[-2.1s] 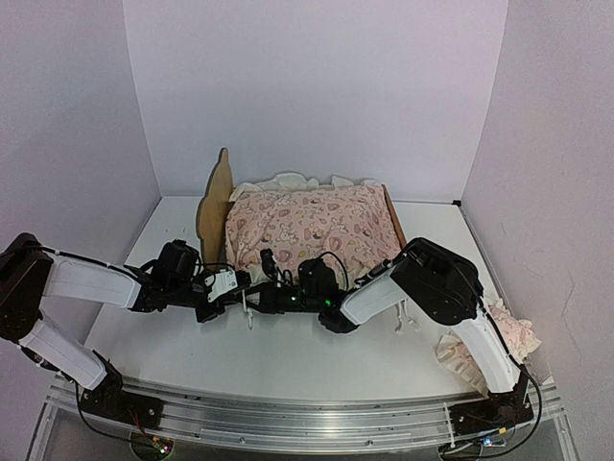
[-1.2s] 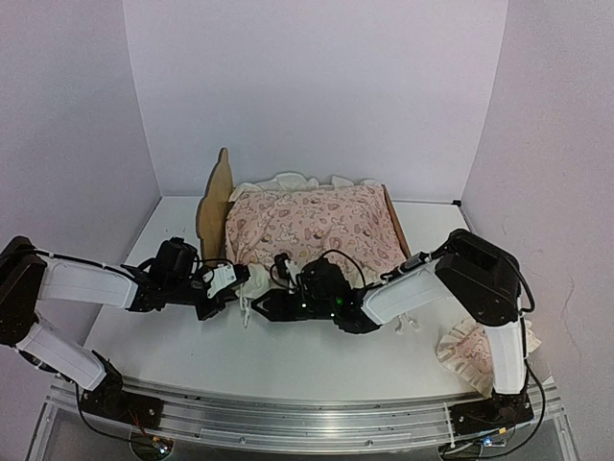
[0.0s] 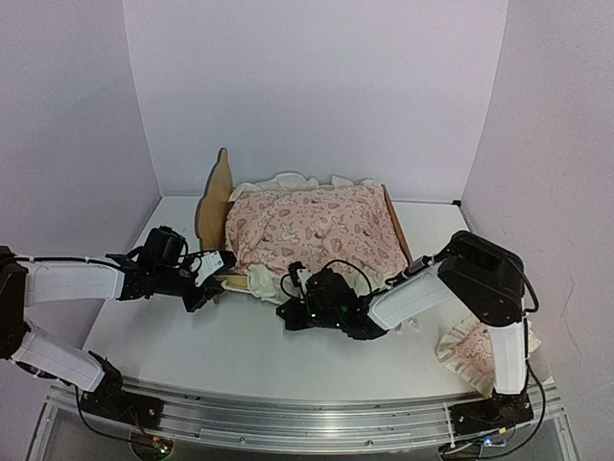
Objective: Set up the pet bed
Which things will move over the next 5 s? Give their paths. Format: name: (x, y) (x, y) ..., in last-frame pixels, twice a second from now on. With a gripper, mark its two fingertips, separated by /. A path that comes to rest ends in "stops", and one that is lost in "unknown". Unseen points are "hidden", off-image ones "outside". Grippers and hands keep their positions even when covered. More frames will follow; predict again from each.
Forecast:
wooden pet bed frame: (296, 240) (294, 242) (292, 243) (290, 246) (289, 252) stops
large pink ruffled cushion with ties: (313, 240) (312, 241) (311, 242) (310, 244) (307, 249) (307, 251) stops
robot's left gripper: (221, 289)/(221, 289) (192, 275)/(192, 275) (183, 286)/(183, 286) (188, 302)/(188, 302) (195, 307)/(195, 307) (188, 313)/(190, 323) (184, 300)/(185, 322) (238, 290)/(237, 316) (247, 290)/(247, 299) (235, 287)/(235, 287) (213, 290)/(213, 290)
robot's right gripper: (279, 311)/(279, 311) (282, 313)/(282, 313) (279, 312)/(279, 312) (241, 326)/(241, 326) (220, 314)/(220, 314) (218, 343)/(222, 339) (261, 340)/(273, 330) (374, 271)/(394, 272) (386, 281)/(399, 282) (397, 279)/(397, 279) (388, 277)/(388, 277)

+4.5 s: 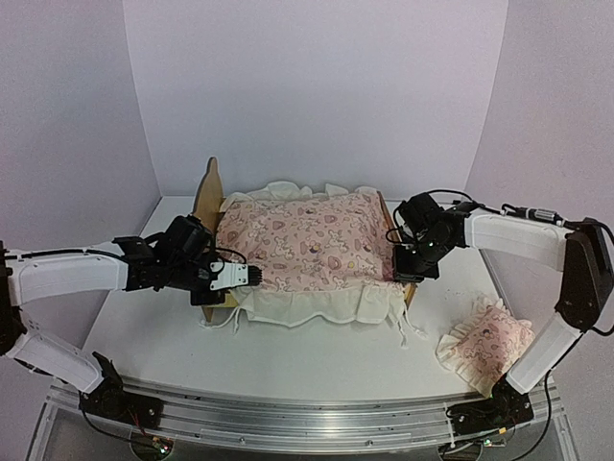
large pink ruffled cushion with ties: (307, 251) (302, 253) (301, 255) (301, 255) (300, 255) stops
robot's left gripper: (233, 286)/(233, 286) (213, 290)/(213, 290) (210, 297)/(210, 299) (205, 291)/(202, 315) (201, 324)/(200, 339) (205, 324)/(208, 341) (215, 327)/(215, 329) (198, 322)/(198, 323) (178, 338)/(178, 338) (179, 335)/(181, 345) (174, 304)/(182, 330)
robot's right gripper: (398, 279)/(398, 279) (387, 277)/(387, 277) (375, 270)/(386, 272) (371, 262)/(385, 264) (360, 261)/(374, 262) (351, 260)/(365, 262) (349, 259)/(363, 260) (356, 272)/(370, 272) (368, 277)/(383, 278) (358, 269)/(373, 270) (396, 249)/(414, 252)

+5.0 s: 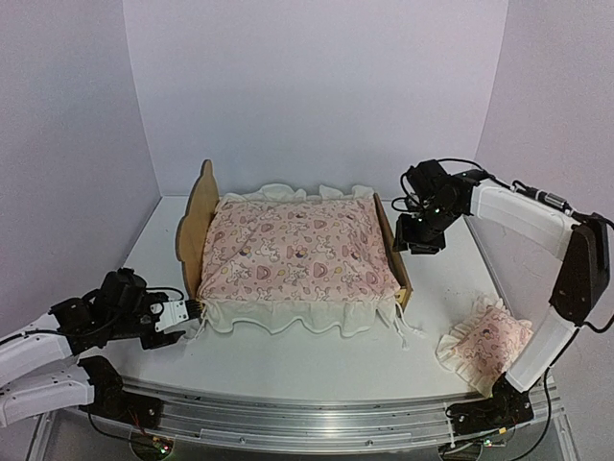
wooden pet bed frame: (281, 256) (282, 256) (262, 265) (245, 270) (246, 270) (260, 265) (270, 261) (272, 256) (273, 252) (280, 249) (301, 252)
large pink ruffled cushion with ties: (297, 258) (297, 258) (278, 269) (256, 280) (256, 280) (265, 276) (270, 271) (266, 264) (261, 258) (263, 254) (284, 257)
robot's left gripper: (175, 307)/(182, 332) (160, 237)/(180, 262) (180, 169)/(204, 186) (204, 221)/(214, 243) (181, 311)/(180, 330) (163, 314)/(168, 332) (206, 251)/(209, 268) (254, 212)/(256, 231) (212, 185)/(219, 204) (143, 234)/(157, 253) (152, 287)/(164, 305)
robot's right gripper: (393, 249)/(411, 252) (395, 261)/(402, 262) (373, 294)/(385, 293) (354, 278)/(374, 278) (357, 200)/(372, 202) (344, 238)/(354, 241) (369, 282)/(380, 285) (274, 327)/(287, 324) (283, 298)/(297, 290) (371, 199)/(394, 197) (380, 212)/(382, 211)

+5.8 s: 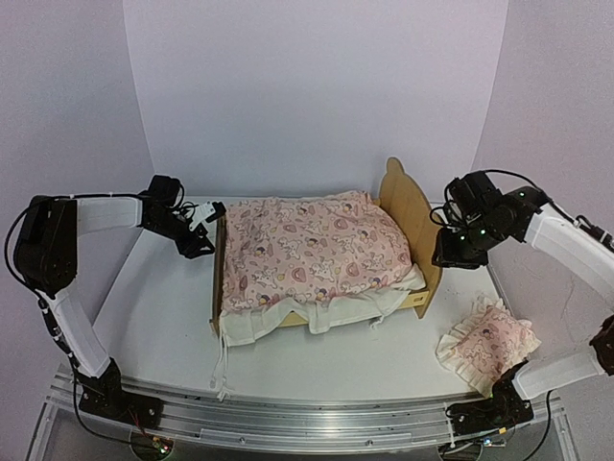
robot's left gripper: (206, 235)/(214, 251) (184, 213)/(196, 230) (177, 266)/(188, 290) (185, 277)/(192, 298) (204, 290)/(207, 303) (223, 296)/(225, 302) (224, 299)/(224, 299) (220, 262)/(220, 262) (230, 248)/(230, 248) (232, 270)/(232, 270) (234, 269)/(234, 269)
robot's right gripper: (433, 261)/(449, 262) (415, 205)/(435, 204) (238, 301)/(250, 289) (233, 304)/(234, 303) (245, 284)/(246, 284) (245, 282)/(245, 282) (252, 278)/(252, 278) (259, 269)/(259, 269) stops

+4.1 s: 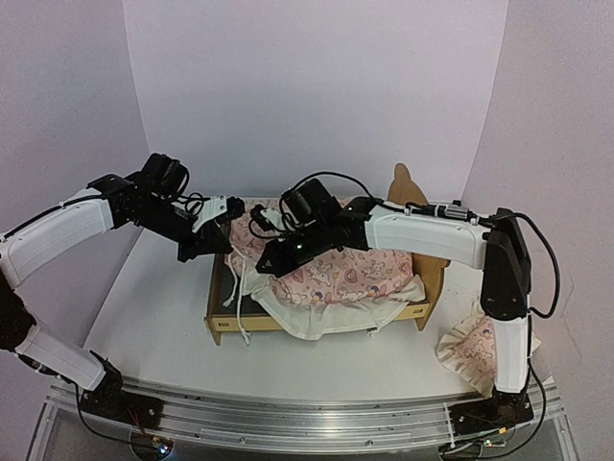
robot's left gripper: (231, 250)/(231, 250) (231, 274)/(231, 274) (235, 269)/(235, 269) (237, 277)/(237, 277) (230, 303)/(230, 303) (230, 309)/(230, 324) (234, 277)/(232, 302) (243, 302)/(240, 316) (222, 313)/(218, 330) (244, 306)/(237, 332) (243, 317)/(241, 329)
robot's right gripper: (260, 269)/(260, 268) (258, 267)/(258, 267) (257, 267)/(257, 267) (265, 270)/(265, 270) (265, 277)/(265, 277) (261, 286)/(270, 283) (296, 268)/(313, 263) (376, 269)/(394, 266) (392, 276)/(410, 273) (353, 268)/(371, 261) (322, 316)/(335, 308)

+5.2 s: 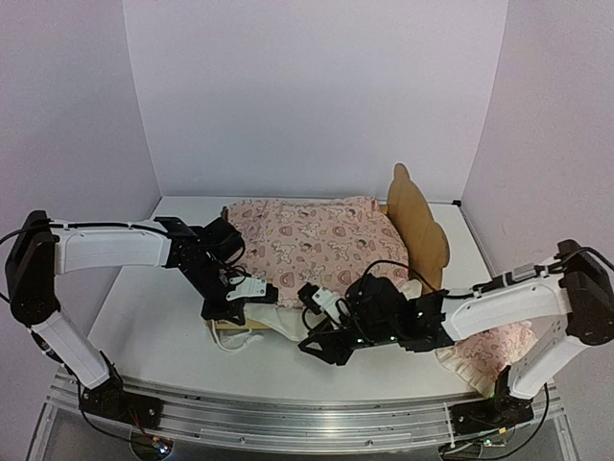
wooden pet bed frame: (332, 261) (332, 244) (325, 237) stops
large pink ruffled cushion with ties: (317, 266) (321, 246) (313, 239) stops
robot's left gripper: (243, 320)/(242, 323) (244, 296)/(244, 299) (246, 277)/(248, 292) (240, 250)/(244, 274) (210, 267)/(216, 297) (206, 278)/(210, 306) (217, 314)/(215, 338) (228, 318)/(228, 344) (228, 329)/(228, 329) (208, 332)/(208, 332) (202, 342)/(202, 345)
robot's right gripper: (301, 345)/(310, 334) (256, 321)/(266, 314) (244, 310)/(254, 307) (244, 322)/(258, 318) (241, 314)/(257, 311) (242, 312)/(242, 312) (236, 316)/(236, 316) (231, 312)/(231, 312) (229, 313)/(231, 313) (235, 344)/(248, 334) (242, 341)/(242, 341)

